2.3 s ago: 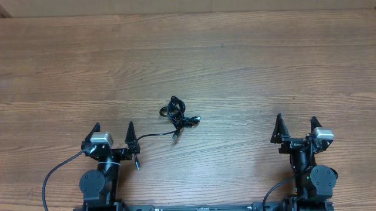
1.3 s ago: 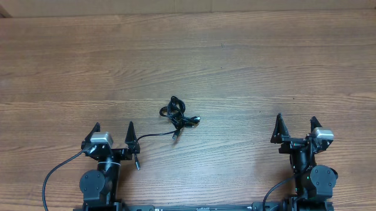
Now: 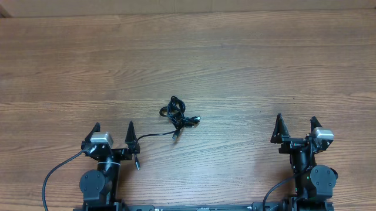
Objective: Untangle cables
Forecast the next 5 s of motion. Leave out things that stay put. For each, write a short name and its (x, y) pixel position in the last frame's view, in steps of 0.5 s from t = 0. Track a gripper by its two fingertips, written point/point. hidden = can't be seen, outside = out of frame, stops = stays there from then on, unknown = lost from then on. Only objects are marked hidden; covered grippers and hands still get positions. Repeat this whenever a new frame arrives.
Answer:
robot's left gripper: (100, 124)/(131, 123) (100, 124)/(131, 123) (100, 124)/(131, 123) (100, 123)/(131, 122) (105, 124)/(135, 126) (105, 126)/(136, 128) (106, 124)/(137, 125) (109, 119)/(138, 119) stops

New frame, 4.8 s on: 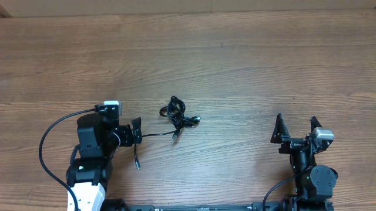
robot's left gripper: (111, 120)/(140, 120) (111, 119)/(139, 120) (111, 120)/(140, 121) (113, 120)/(141, 121) (117, 119)/(144, 121) (117, 114)/(144, 117) (118, 115)/(145, 117) (122, 114)/(148, 117) (122, 105)/(148, 108) (124, 105)/(150, 108) (129, 103)/(153, 107)

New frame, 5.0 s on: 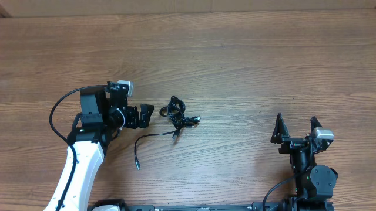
robot's left gripper: (129, 103)/(153, 107) (129, 104)/(154, 108) (130, 107)/(154, 111) (141, 112)/(165, 112) (150, 118)/(171, 110) (156, 118)/(176, 106) (156, 116)/(175, 105) (161, 120)/(179, 108) (165, 113)/(175, 106) (164, 111)/(170, 106) (162, 112)/(172, 105)

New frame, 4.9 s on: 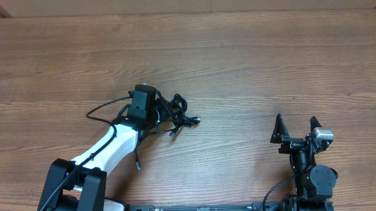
tangled black cable bundle: (175, 118) (175, 118) (175, 118) (175, 118) (186, 104) (195, 109) (203, 114) (205, 116) (208, 115) (210, 112) (207, 113)
robot's left gripper: (162, 111)/(171, 105) (162, 111)/(172, 105) (161, 112)/(170, 106) (167, 105)/(167, 105) (185, 85)/(185, 85) (189, 86)/(189, 86) (200, 99)/(201, 99) (203, 103)/(203, 103) (205, 100)/(205, 100) (204, 97)/(204, 97) (198, 97)/(198, 98)
robot's right gripper: (279, 116)/(310, 117) (279, 116)/(310, 117) (279, 116)/(310, 117) (279, 116)/(310, 118) (279, 116)/(310, 117) (279, 116)/(310, 117) (279, 116)/(310, 117) (267, 121)/(295, 117) (264, 126)/(293, 117) (249, 118)/(271, 101) (241, 128)/(248, 100)

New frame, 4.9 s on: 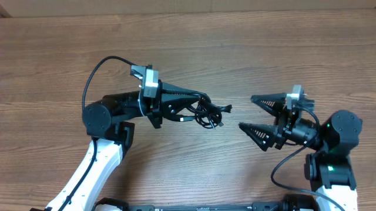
tangled black cable bundle: (206, 112) (209, 116) (211, 121) (212, 122) (212, 122) (213, 121) (213, 117) (205, 98) (203, 93) stops
robot's left gripper: (198, 97)/(198, 98) (197, 99)/(197, 100) (204, 106)/(204, 106) (204, 107)/(204, 107) (206, 107)/(206, 108) (207, 106)/(207, 107) (205, 98)/(205, 98) (188, 81)/(188, 81) (184, 81)/(184, 81) stops
robot's right gripper: (241, 125)/(251, 98) (240, 138)/(240, 110) (228, 138)/(226, 117) (227, 127)/(226, 122) (222, 134)/(221, 125) (221, 129)/(221, 129) (221, 124)/(221, 124) (222, 110)/(222, 110) (225, 101)/(225, 101) (232, 103)/(232, 103) (235, 104)/(235, 104)

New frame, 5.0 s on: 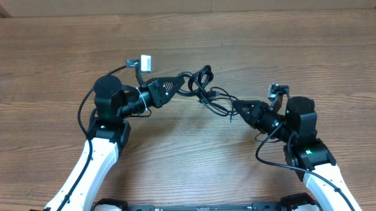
tangled black cable bundle: (205, 91) (206, 91) (196, 85) (197, 88) (198, 91) (198, 91) (200, 97) (201, 112) (203, 128) stops
robot's left gripper: (182, 79)/(182, 79) (181, 78)/(181, 78) (176, 70)/(176, 70) (179, 74)/(180, 74) (181, 76)/(181, 76) (181, 77)/(181, 77) (186, 85)/(186, 85) (191, 112)/(191, 113) stops
robot's right gripper: (235, 104)/(235, 104) (236, 112)/(236, 112) (231, 110)/(239, 117) (226, 104)/(235, 106) (225, 105)/(235, 106) (224, 105)/(234, 107) (223, 107)/(234, 107) (220, 108)/(231, 103) (218, 114)/(227, 105) (218, 116)/(223, 96) (219, 125)/(221, 99)

